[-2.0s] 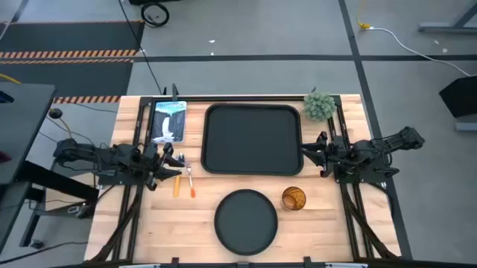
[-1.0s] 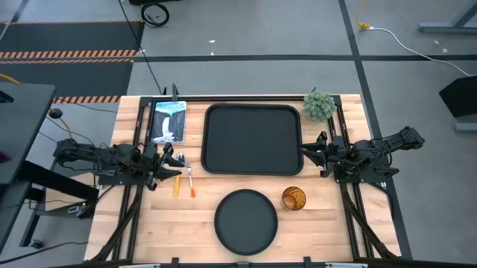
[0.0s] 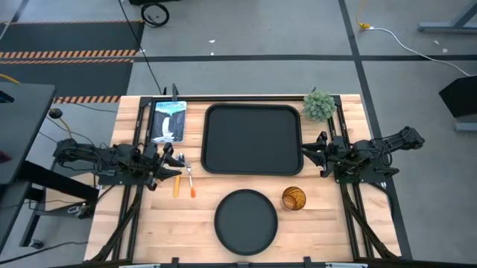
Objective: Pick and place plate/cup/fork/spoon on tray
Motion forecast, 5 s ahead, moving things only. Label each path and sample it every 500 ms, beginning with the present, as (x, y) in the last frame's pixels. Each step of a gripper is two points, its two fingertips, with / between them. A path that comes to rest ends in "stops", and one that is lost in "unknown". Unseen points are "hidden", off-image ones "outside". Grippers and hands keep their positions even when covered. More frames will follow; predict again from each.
robot's right gripper: (301, 150)/(301, 146) (303, 153)/(302, 147) (298, 144)/(298, 139) (285, 165)/(286, 160) (290, 176)/(291, 167) (291, 189)/(290, 180) (296, 194)/(295, 182) (292, 194)/(292, 184) (290, 193)/(290, 186) (289, 191)/(289, 187) (290, 191)/(290, 191)

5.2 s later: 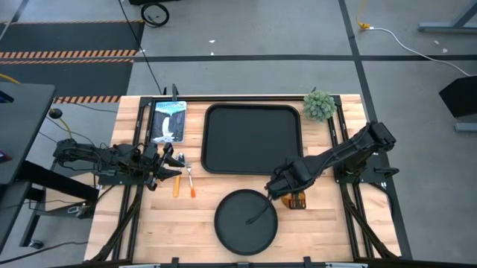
amber glass cup: (293, 197) (285, 170) (280, 128) (284, 109) (291, 110) stops
robot's right gripper: (292, 186)/(292, 186) (287, 161)/(287, 161) (282, 117)/(282, 117) (288, 98)/(288, 98) (294, 101)/(294, 100) (292, 102)/(293, 101) (293, 101)/(296, 97) (265, 110)/(267, 105) (255, 145)/(256, 139) (256, 171)/(259, 165) (260, 193)/(263, 187)

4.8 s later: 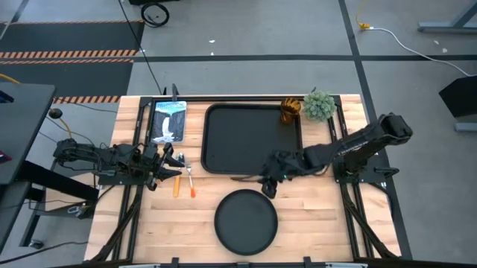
robot's left gripper: (184, 166)/(182, 173) (184, 166)/(181, 173) (186, 166)/(184, 173) (186, 166)/(184, 173) (186, 166)/(183, 173) (187, 179)/(184, 185) (185, 186)/(182, 192) stops
robot's right gripper: (258, 182)/(260, 176) (265, 205)/(268, 199) (268, 212)/(272, 208) (276, 212)/(280, 207) (274, 209)/(278, 204) (276, 208)/(280, 203) (280, 209)/(284, 204) (280, 211)/(284, 207) (274, 213)/(279, 209) (270, 211)/(276, 207) (273, 211)/(275, 210)

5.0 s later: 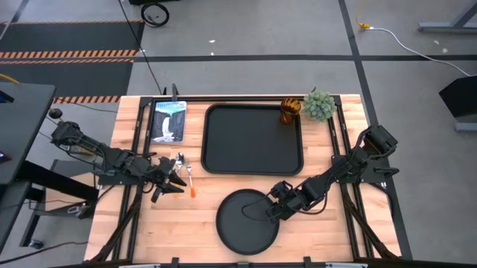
round black plate: (247, 222) (248, 226) (258, 191) (273, 158) (275, 147) stops
robot's right gripper: (273, 211)/(275, 210) (273, 211)/(273, 211) (286, 183)/(286, 183) (304, 156)/(304, 156) (301, 149)/(302, 149) (299, 150)/(303, 151) (299, 147)/(303, 148) (291, 144)/(294, 145) (287, 148)/(290, 147) (287, 151)/(289, 151) (287, 152)/(289, 151)

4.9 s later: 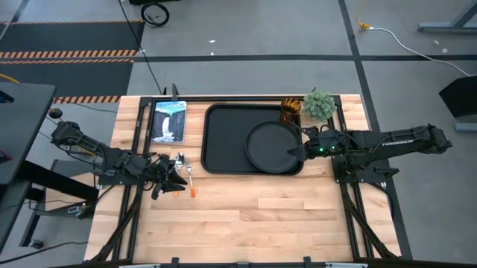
fork with orange handle: (191, 179) (191, 179) (191, 179) (191, 179) (191, 179) (190, 179) (188, 179) (186, 182) (199, 162) (224, 144) (227, 145)
robot's left gripper: (187, 184)/(185, 189) (181, 195)/(176, 199) (183, 173)/(185, 177) (181, 167)/(185, 169) (185, 171)/(190, 173) (187, 174)/(193, 176) (188, 176)/(192, 178) (189, 179)/(190, 179) (201, 160)/(201, 160) (225, 143)/(226, 143) (227, 143)/(227, 143)
robot's right gripper: (287, 152)/(289, 151) (279, 150)/(280, 148) (265, 152)/(266, 148) (259, 139)/(261, 134) (255, 152)/(256, 147) (256, 170)/(256, 164) (259, 179)/(258, 174) stops

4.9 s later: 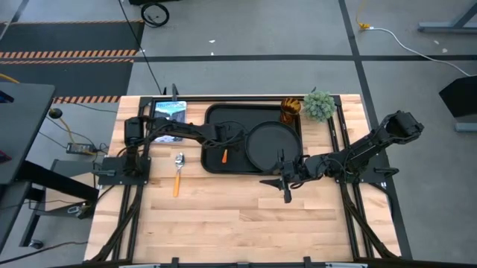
spoon with yellow handle: (178, 175) (178, 175) (178, 175) (178, 175) (178, 175) (178, 175) (178, 175) (178, 175) (180, 174) (195, 159) (212, 148)
robot's left gripper: (227, 143)/(228, 143) (226, 143)/(228, 143) (220, 149)/(224, 150) (195, 167)/(198, 168) (176, 174)/(176, 174) (175, 169)/(180, 170) (176, 172)/(181, 173) (177, 173)/(181, 174) (178, 174)/(180, 174) (191, 161)/(193, 162) (211, 145)/(214, 145)

